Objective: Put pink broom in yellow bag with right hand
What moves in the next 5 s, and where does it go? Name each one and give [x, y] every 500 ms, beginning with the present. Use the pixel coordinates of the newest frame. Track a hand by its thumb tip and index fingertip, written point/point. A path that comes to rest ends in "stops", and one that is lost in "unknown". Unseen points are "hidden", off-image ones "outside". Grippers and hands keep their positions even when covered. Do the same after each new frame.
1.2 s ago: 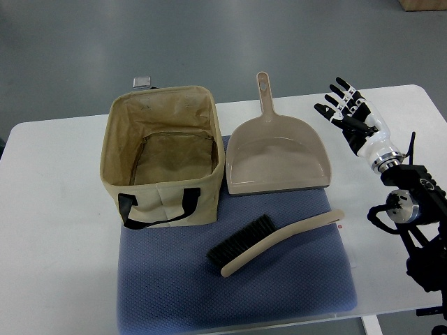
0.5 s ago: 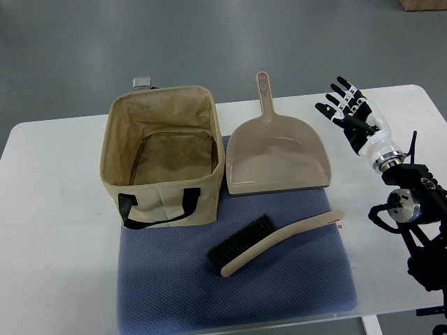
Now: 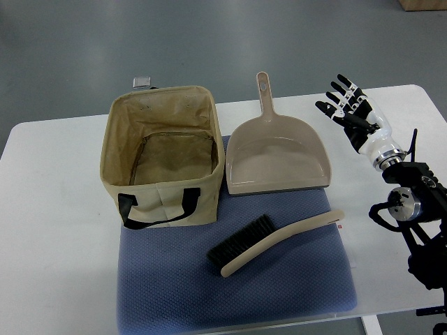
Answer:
white and black robot hand: [316, 104]/[339, 76] [314, 103]/[336, 75] [313, 103]/[333, 72] [311, 105]/[331, 73] [310, 139]/[315, 105] [309, 181]/[297, 145] [308, 223]/[278, 185] [308, 234]/[277, 203] [307, 236]/[280, 214] [304, 235]/[282, 218] [301, 235]/[284, 221]

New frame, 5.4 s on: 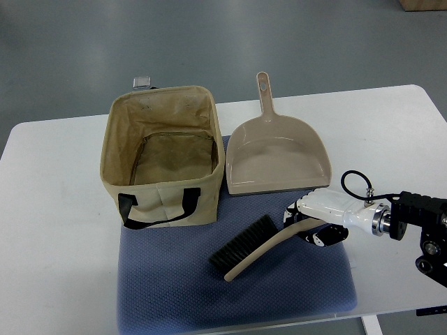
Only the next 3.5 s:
pink broom with black bristles: [268, 244] [281, 198] [325, 72] [253, 59] [195, 109] [179, 137] stops
white and black robot hand: [299, 234]/[285, 224] [312, 186]/[300, 178] [362, 54]/[347, 46] [290, 33]/[275, 27] [233, 67]/[198, 34] [249, 74]/[225, 14] [297, 68]/[308, 19] [314, 88]/[337, 56]

